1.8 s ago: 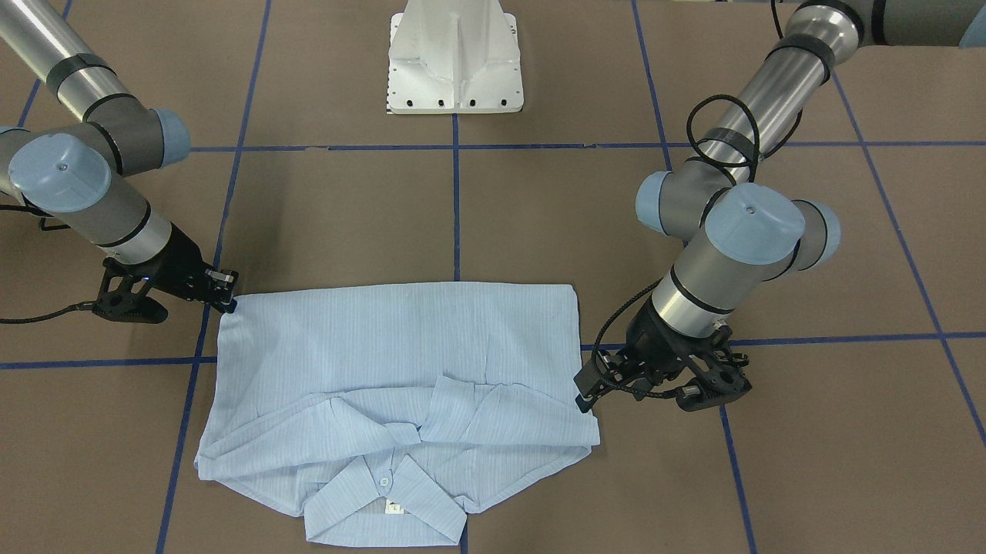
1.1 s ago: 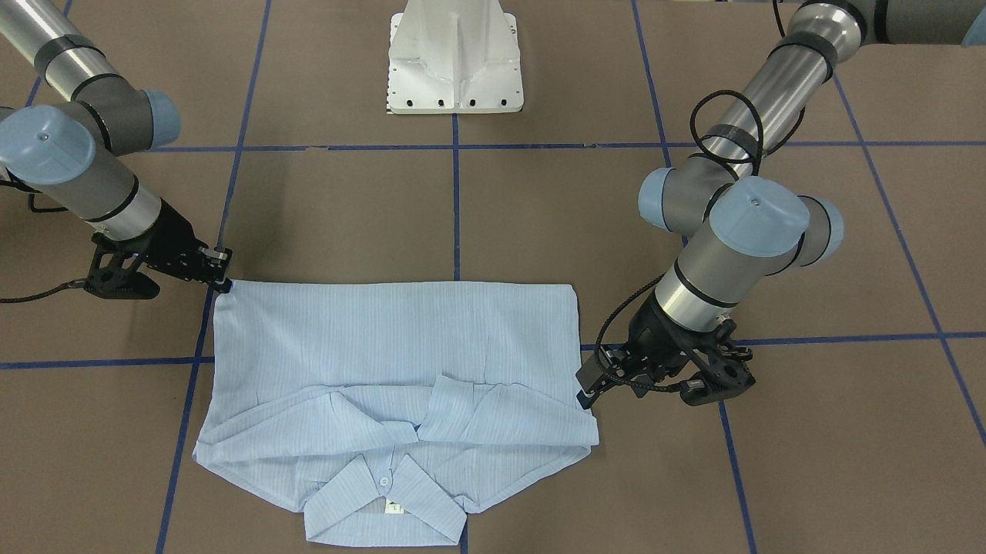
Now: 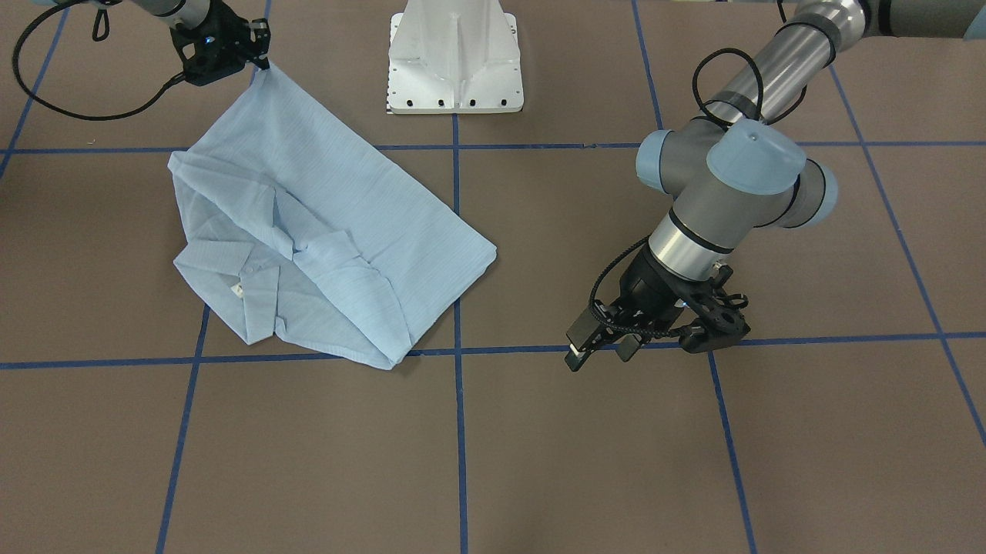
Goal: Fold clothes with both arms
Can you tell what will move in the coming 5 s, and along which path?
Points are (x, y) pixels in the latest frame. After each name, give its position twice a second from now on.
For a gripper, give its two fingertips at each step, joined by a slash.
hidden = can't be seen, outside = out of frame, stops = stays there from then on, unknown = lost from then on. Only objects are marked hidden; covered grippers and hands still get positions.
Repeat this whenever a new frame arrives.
light blue shirt: (317, 234) (316, 225) (315, 216) (314, 207) (314, 206) (314, 207) (314, 208) (317, 211) (347, 235) (377, 266) (405, 305)
robot's left gripper: (619, 360)/(571, 367) (600, 334)/(553, 338) (537, 274)/(491, 281) (506, 242)/(461, 252) (497, 233)/(456, 242) (489, 224)/(454, 231) (471, 225)/(459, 228) (468, 238)/(467, 238) (492, 273)/(491, 273) (511, 357)/(511, 357) (543, 448)/(543, 448)
robot's right gripper: (267, 65)/(267, 65) (287, 40)/(276, 45) (296, 82)/(253, 100) (271, 105)/(224, 125) (267, 110)/(219, 129) (265, 111)/(218, 130) (260, 112)/(213, 131) (245, 117)/(197, 134) (236, 118)/(188, 136) (234, 124)/(186, 140) (234, 129)/(185, 145)

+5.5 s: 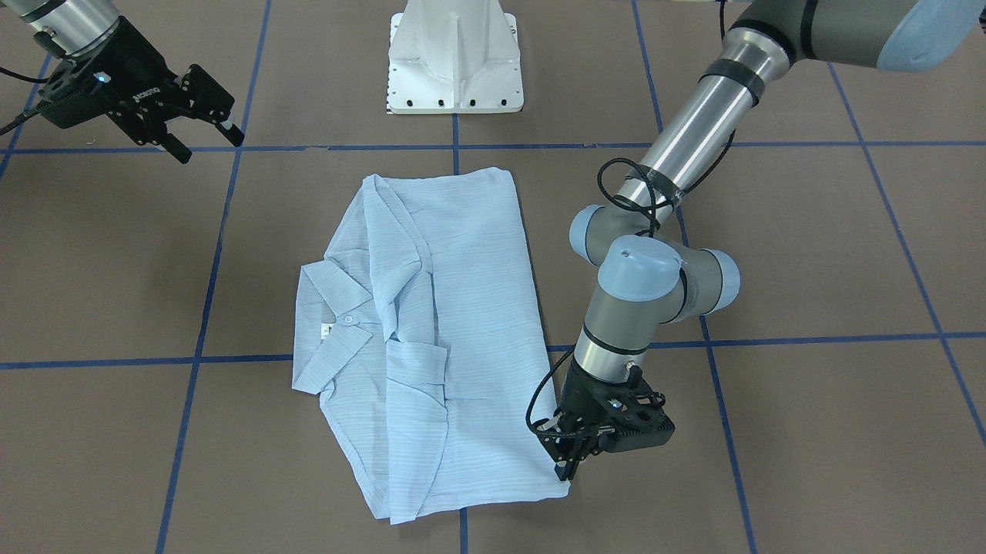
robot's left gripper: (562, 476)/(560, 477) (577, 476)/(535, 480) (611, 437)/(554, 440) (657, 364)/(601, 362) (657, 343)/(602, 341) (647, 339)/(594, 336) (636, 333)/(584, 331) (623, 328)/(572, 325) (601, 321)/(550, 318) stops
robot's right gripper: (242, 144)/(193, 160) (260, 168)/(210, 183) (326, 193)/(269, 206) (393, 199)/(338, 213) (410, 197)/(361, 213) (408, 197)/(362, 213) (402, 202)/(357, 217) (386, 212)/(340, 227) (302, 211)/(249, 224) (301, 218)/(245, 235) (385, 245)/(333, 264)

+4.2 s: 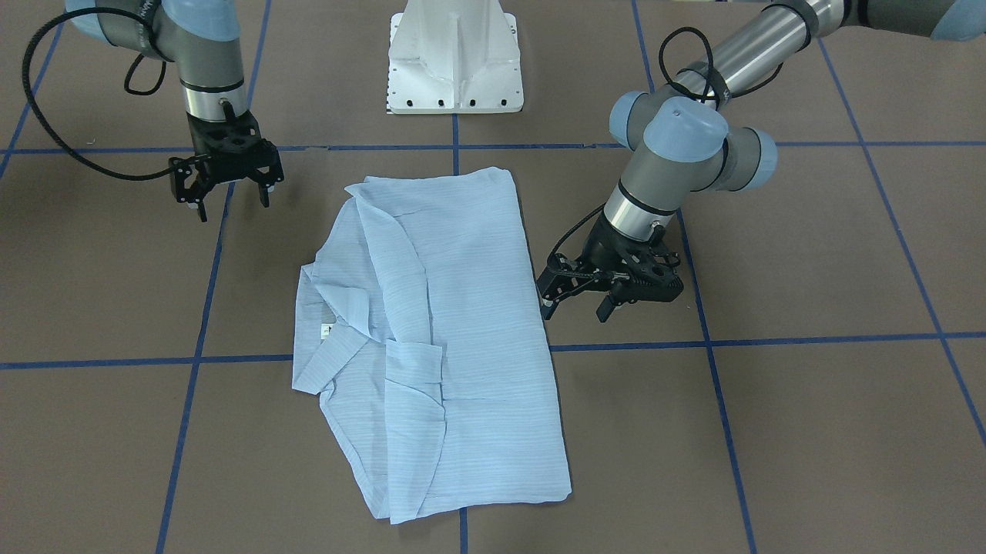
robot's right gripper: (270, 207)/(214, 221) (335, 229)/(281, 247) (401, 254)/(351, 273) (421, 265)/(373, 284) (434, 272)/(387, 291) (436, 276)/(391, 296) (431, 275)/(385, 295) (422, 273)/(375, 292) stops

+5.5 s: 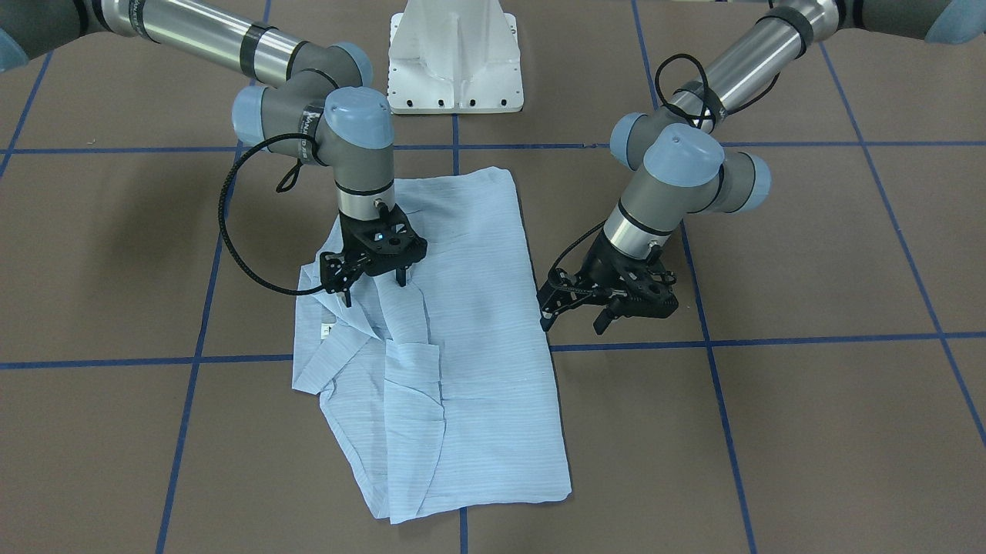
robot's left gripper: (594, 332)/(545, 329) (589, 333)/(540, 328) (586, 332)/(536, 328) (586, 332)/(536, 328) (588, 332)/(538, 328) (590, 333)/(540, 328) (589, 333)/(539, 328) (586, 332)/(536, 328) (580, 332)/(530, 327) (571, 331)/(519, 325) (568, 329)/(516, 323)
robot's right gripper: (401, 284)/(352, 303) (369, 298)/(316, 316) (285, 303)/(225, 325) (333, 302)/(275, 327) (394, 329)/(338, 353) (417, 328)/(366, 350) (410, 330)/(360, 351) (395, 338)/(344, 359) (349, 365)/(292, 387) (274, 388)/(210, 412) (311, 376)/(247, 399)

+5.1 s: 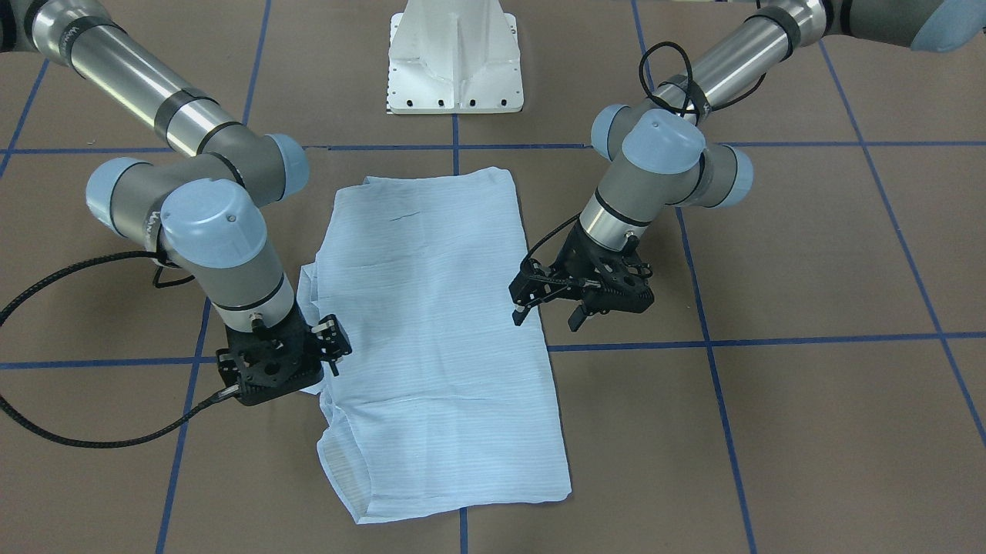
robot's left gripper: (568, 329)/(516, 322) (572, 272)/(522, 266) (529, 179)/(486, 181) (518, 170)/(480, 176) (517, 178)/(484, 183) (511, 183)/(485, 188) (505, 187)/(482, 191) (497, 190)/(494, 190) (493, 181)/(492, 181) stops
robot's right gripper: (335, 370)/(271, 392) (356, 297)/(297, 312) (329, 244)/(275, 249) (331, 236)/(278, 239) (332, 236)/(278, 239) (331, 236)/(277, 240) (332, 237)/(278, 240) (336, 236)/(283, 239) (365, 222)/(315, 221) (396, 200)/(351, 188) (395, 198)/(355, 178)

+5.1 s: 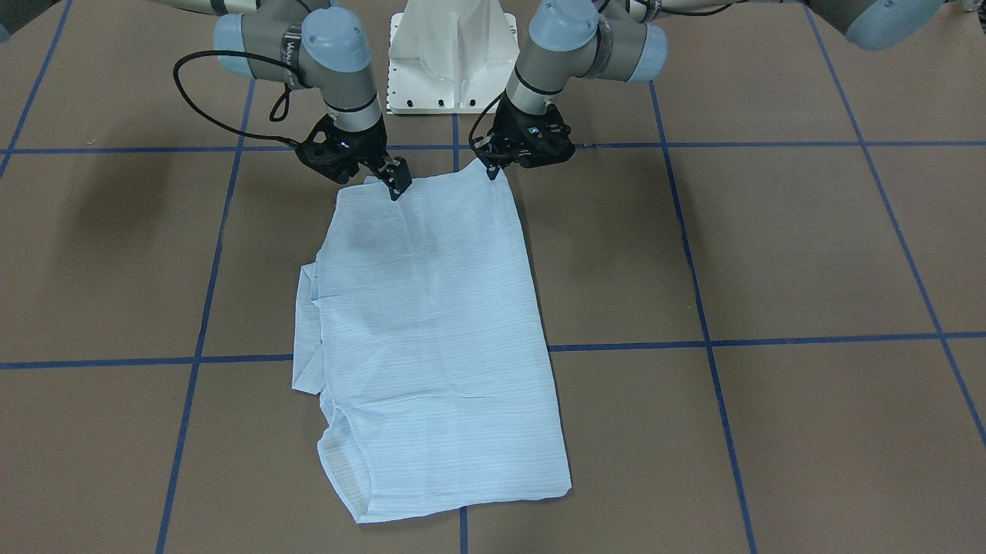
light blue shirt: (431, 345) (431, 345) (431, 344) (431, 340) (431, 337) (435, 298) (440, 231) (441, 225) (441, 237) (441, 261) (441, 277)
robot's left gripper: (491, 178)/(491, 178) (491, 178)/(490, 178) (491, 178)/(490, 178) (491, 179)/(490, 179) (494, 180)/(493, 181) (502, 150)/(501, 151) (514, 92)/(513, 92) (519, 61)/(518, 61) (521, 110)/(520, 110) (536, 170)/(535, 170) (530, 230)/(529, 230)
robot's right gripper: (395, 197)/(356, 176) (396, 196)/(359, 174) (393, 195)/(366, 180) (384, 189)/(381, 187) (389, 181)/(388, 181) (401, 150)/(400, 150) (415, 74)/(414, 74) (408, 73)/(407, 73) (393, 128)/(391, 128) (389, 191)/(388, 191) (391, 239)/(389, 239)

